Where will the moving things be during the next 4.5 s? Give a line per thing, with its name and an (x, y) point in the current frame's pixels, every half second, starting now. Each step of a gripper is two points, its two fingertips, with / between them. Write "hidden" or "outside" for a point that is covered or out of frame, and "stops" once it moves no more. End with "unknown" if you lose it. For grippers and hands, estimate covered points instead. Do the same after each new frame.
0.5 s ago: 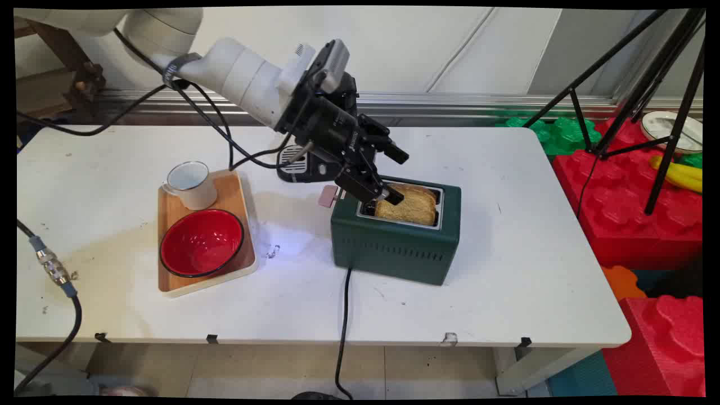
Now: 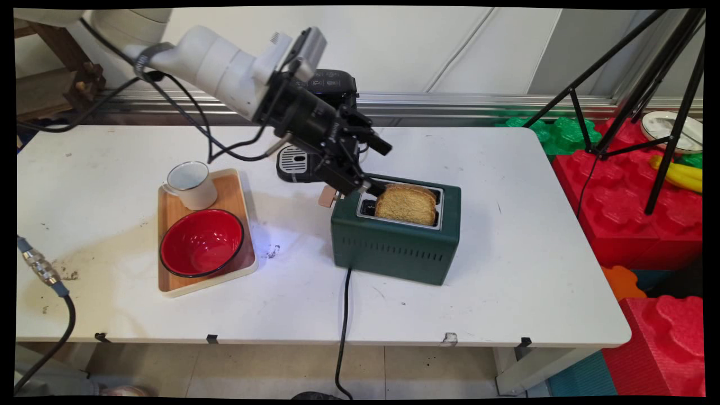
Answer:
black robot gripper: (378, 191)/(388, 150) (347, 194)/(358, 153) (319, 197)/(331, 157) (313, 194)/(321, 171) (307, 191)/(311, 186) (313, 191)/(317, 186) (319, 191)/(323, 186) (325, 192)/(329, 188) (332, 198)/(335, 192) (333, 205)/(336, 199)

